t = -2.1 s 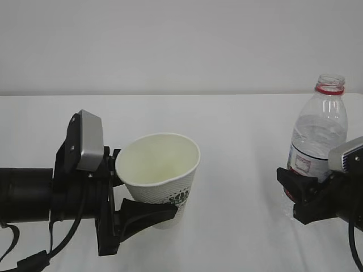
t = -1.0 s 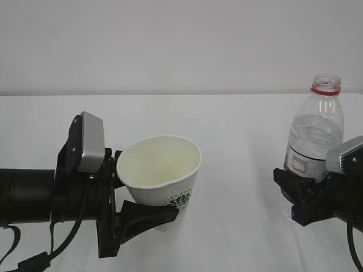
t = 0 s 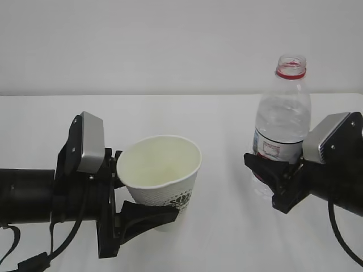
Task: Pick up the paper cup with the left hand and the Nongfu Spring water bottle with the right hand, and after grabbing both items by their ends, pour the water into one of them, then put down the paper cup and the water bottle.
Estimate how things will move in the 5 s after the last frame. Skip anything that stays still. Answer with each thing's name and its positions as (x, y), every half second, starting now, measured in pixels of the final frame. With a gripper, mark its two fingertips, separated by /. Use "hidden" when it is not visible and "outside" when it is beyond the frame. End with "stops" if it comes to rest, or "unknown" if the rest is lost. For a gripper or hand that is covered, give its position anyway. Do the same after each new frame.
white paper cup: (162, 178) (162, 180) (162, 178) (160, 170) (159, 168) (159, 164) (159, 149) (165, 146) (166, 144) (168, 142) (170, 144)
clear plastic water bottle: (281, 129) (263, 116) (238, 120) (242, 99) (243, 77) (244, 62) stops
robot's left gripper: (165, 178)/(174, 210) (165, 179)/(174, 212) (165, 178)/(174, 210) (164, 171)/(174, 201) (163, 169)/(174, 199) (163, 168)/(174, 198) (164, 151)/(176, 180) (168, 147)/(179, 176) (171, 143)/(181, 171) (171, 143)/(181, 172) (174, 147)/(183, 178)
robot's right gripper: (248, 158)/(266, 141) (227, 146)/(243, 126) (216, 152)/(230, 128) (224, 130)/(237, 105) (232, 109)/(245, 81) (239, 91)/(250, 60) (240, 89)/(249, 57) (239, 89)/(247, 57) (239, 83)/(246, 50) (242, 84)/(248, 51) (243, 82)/(248, 49)

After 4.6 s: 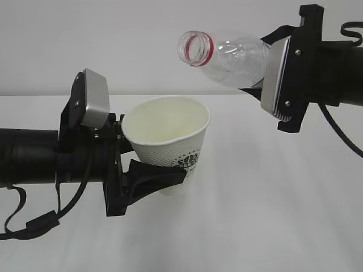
clear plastic water bottle: (243, 61) (242, 62) (242, 58) (241, 47) (240, 47) (240, 50) (239, 52) stops
robot's left gripper: (171, 143)/(182, 172) (176, 147)/(184, 178) (176, 147)/(184, 178) (177, 146)/(185, 177) (177, 146)/(185, 177) (177, 147)/(185, 177) (177, 147)/(185, 177) (178, 150)/(185, 182) stops
robot's right gripper: (243, 83)/(248, 50) (243, 82)/(248, 49) (243, 70)/(247, 36) (243, 60)/(247, 24) (244, 60)/(247, 25) stops

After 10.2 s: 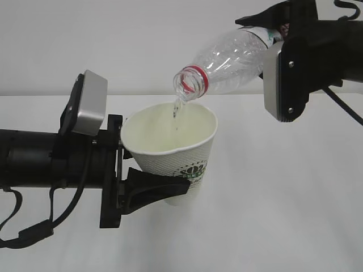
white paper cup: (171, 148) (171, 149) (171, 149) (171, 149) (171, 150) (171, 152) (171, 155) (171, 158) stops
robot's left gripper: (179, 150)/(185, 181) (179, 150)/(185, 182) (179, 150)/(185, 182) (179, 150)/(185, 182) (179, 151)/(185, 182) (179, 152)/(185, 184) (179, 155)/(185, 187) (179, 157)/(184, 190) stops

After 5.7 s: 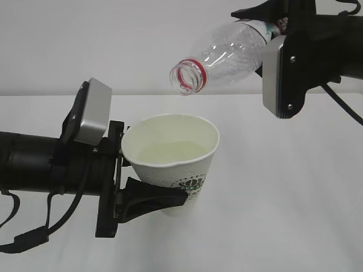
clear plastic water bottle: (235, 51) (237, 43) (239, 35) (241, 26) (243, 17) (245, 11) (246, 8) (247, 7) (247, 5) (251, 4) (268, 15)
robot's right gripper: (239, 52)/(238, 17) (238, 53)/(239, 16) (236, 53)/(241, 16) (234, 52)/(242, 16) (232, 52)/(244, 17) (231, 51)/(245, 18) (230, 49)/(246, 19) (229, 49)/(246, 20) (232, 47)/(250, 18) (224, 47)/(244, 23) (242, 47)/(265, 29)

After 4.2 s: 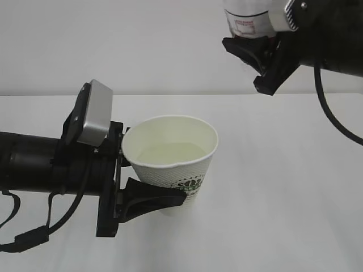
white paper cup: (171, 160) (170, 161) (170, 162) (170, 162) (170, 162) (170, 162) (170, 162) (170, 162) (170, 161) (170, 160) (165, 129)
clear plastic water bottle: (248, 3) (254, 5) (278, 20) (299, 33) (320, 39) (341, 37) (353, 39) (343, 47) (335, 54) stops
robot's left gripper: (177, 161)/(182, 193) (176, 161)/(181, 193) (175, 161)/(181, 193) (175, 161)/(181, 193) (175, 161)/(181, 193) (175, 161)/(181, 193) (175, 161)/(181, 193) (175, 161)/(181, 193) (175, 161)/(181, 193) (175, 160)/(181, 191) (167, 132)/(180, 154)
robot's right gripper: (229, 43)/(248, 15) (230, 42)/(252, 20) (250, 50)/(275, 34) (269, 64)/(295, 51) (287, 67)/(316, 56) (314, 62)/(342, 54) (324, 60)/(352, 55) (309, 71)/(336, 66) (305, 77)/(331, 72) stops

